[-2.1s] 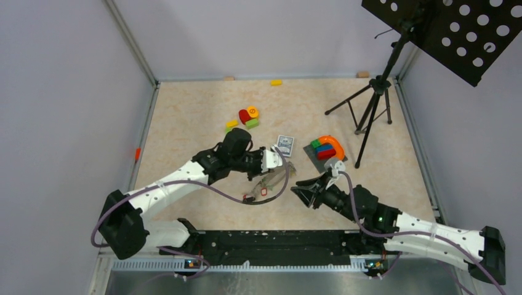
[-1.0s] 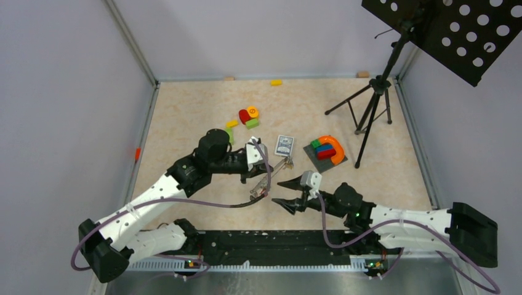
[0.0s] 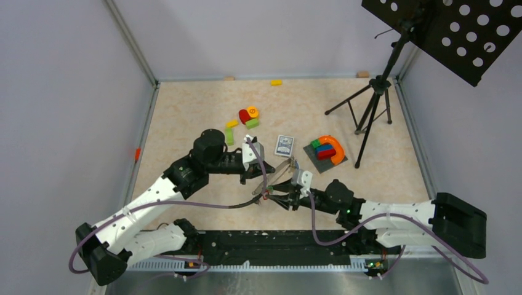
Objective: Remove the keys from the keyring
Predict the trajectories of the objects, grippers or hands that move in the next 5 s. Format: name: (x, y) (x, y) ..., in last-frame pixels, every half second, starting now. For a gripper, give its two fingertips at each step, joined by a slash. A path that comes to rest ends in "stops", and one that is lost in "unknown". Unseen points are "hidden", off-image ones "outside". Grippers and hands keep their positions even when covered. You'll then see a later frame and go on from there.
robot's right gripper: (266, 194)/(268, 188) (267, 193)/(268, 189) (266, 191)/(266, 190) (268, 184)/(268, 184) (268, 193)/(268, 192) (264, 196)/(266, 190) (265, 192)/(266, 190) (264, 195)/(266, 188) (263, 195)/(264, 191) (265, 193)/(265, 193) (271, 194)/(271, 194)

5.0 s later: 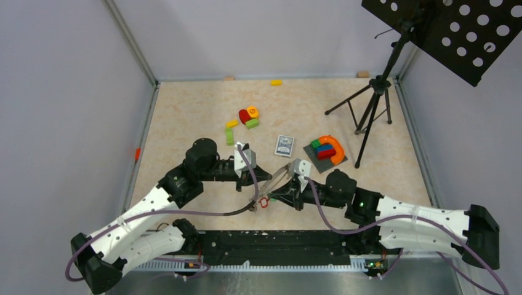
large metal keyring with tagged keys: (272, 187) (271, 193) (267, 204) (271, 207) (273, 204) (270, 200) (271, 201) (275, 207) (278, 218) stops
robot's left gripper: (272, 177)/(272, 177) (273, 181)/(273, 181) (274, 177)/(274, 186) (267, 159)/(271, 188) (251, 146)/(266, 167) (247, 145)/(263, 165) (248, 146)/(264, 165) (257, 156)/(267, 173) (270, 177)/(271, 194) (277, 196)/(274, 212) (286, 208)/(283, 219)
robot's right gripper: (271, 194)/(271, 194) (267, 201)/(267, 201) (265, 204)/(265, 204) (275, 207)/(275, 207) (277, 198)/(277, 198) (280, 191)/(280, 191) (278, 201)/(278, 201) (280, 197)/(280, 197) (282, 203)/(282, 203) stops

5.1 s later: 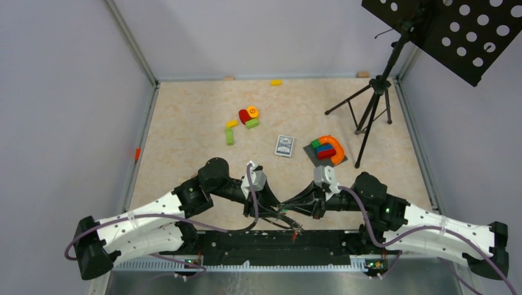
large metal keyring with tagged keys: (280, 221) (278, 214) (277, 201) (273, 195) (271, 199) (275, 196) (273, 198) (276, 200) stops
robot's left gripper: (285, 209)/(283, 217) (278, 188)/(278, 206) (274, 179)/(277, 190) (273, 179)/(276, 189) (274, 185)/(275, 192) (273, 186)/(274, 191) (274, 187)/(275, 192) (276, 191)/(276, 191) (273, 194)/(273, 194) (273, 199)/(273, 201) (273, 185)/(276, 196)
robot's right gripper: (282, 204)/(282, 204) (283, 202)/(283, 202) (279, 185)/(279, 185) (278, 185)/(278, 185) (277, 185)/(277, 185) (278, 183)/(278, 183) (277, 185)/(277, 185) (277, 186)/(277, 186) (282, 189)/(282, 189) (285, 191)/(285, 191) (280, 187)/(280, 187)

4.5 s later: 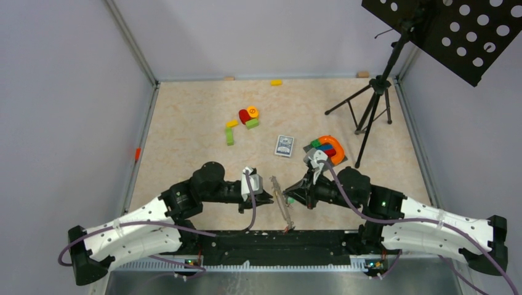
large metal keyring with tagged keys: (282, 204) (279, 201) (277, 200) (276, 200) (276, 200) (280, 203) (283, 207) (284, 207) (284, 203) (285, 198) (289, 192)
robot's left gripper: (274, 198)/(274, 201) (273, 184)/(276, 195) (273, 183)/(276, 192) (276, 187)/(277, 192) (277, 190)/(277, 190) (277, 192)/(277, 192) (275, 207)/(275, 207) (276, 206)/(277, 207) (277, 200)/(278, 206) (278, 192)/(282, 208) (272, 173)/(282, 192)
robot's right gripper: (285, 190)/(285, 190) (280, 187)/(280, 187) (277, 185)/(277, 185) (277, 185)/(277, 185) (277, 185)/(277, 185) (279, 187)/(279, 187) (284, 193)/(284, 193) (287, 195)/(287, 195) (291, 201)/(291, 201) (288, 192)/(288, 192) (293, 175)/(293, 175)

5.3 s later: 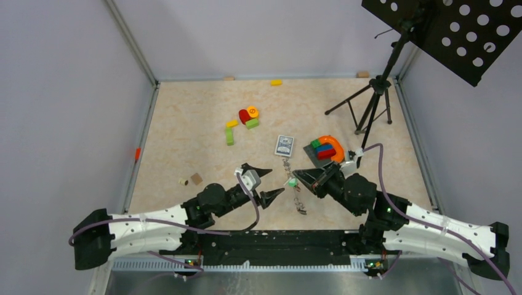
large metal keyring with tagged keys: (294, 187) (290, 183) (284, 185) (284, 185) (287, 185) (288, 188) (284, 189) (284, 199) (282, 203) (284, 205) (285, 207)
robot's left gripper: (273, 170)/(284, 188) (279, 166)/(289, 181) (286, 168)/(292, 180) (287, 171)/(291, 178) (289, 174)/(289, 174) (287, 174)/(287, 174) (284, 180)/(284, 180) (284, 189)/(284, 189) (283, 194)/(283, 194) stops
robot's right gripper: (295, 171)/(295, 171) (294, 167)/(294, 167) (291, 167)/(291, 167) (290, 169)/(290, 169) (289, 169)/(289, 169) (291, 169)/(291, 169) (294, 173)/(294, 173) (294, 183)/(294, 183) (289, 191)/(289, 191) (290, 191)/(292, 192) (295, 187)/(300, 187)

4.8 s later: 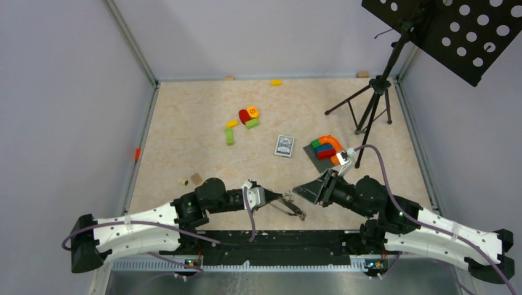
large metal keyring with tagged keys: (285, 206) (281, 206) (282, 214) stops
robot's left gripper: (283, 196)/(283, 196) (283, 199)/(283, 199) (283, 207)/(283, 207) (281, 207)/(281, 207) (281, 208)/(281, 208) (281, 208)/(281, 208) (281, 209)/(281, 209) (281, 208)/(281, 208) (280, 198)/(281, 213) (282, 201)/(283, 215) (283, 203)/(283, 214)
robot's right gripper: (294, 188)/(298, 188) (293, 189)/(297, 185) (286, 209)/(286, 205) (285, 210)/(285, 207) (284, 211)/(285, 207) (282, 210)/(282, 207) stops

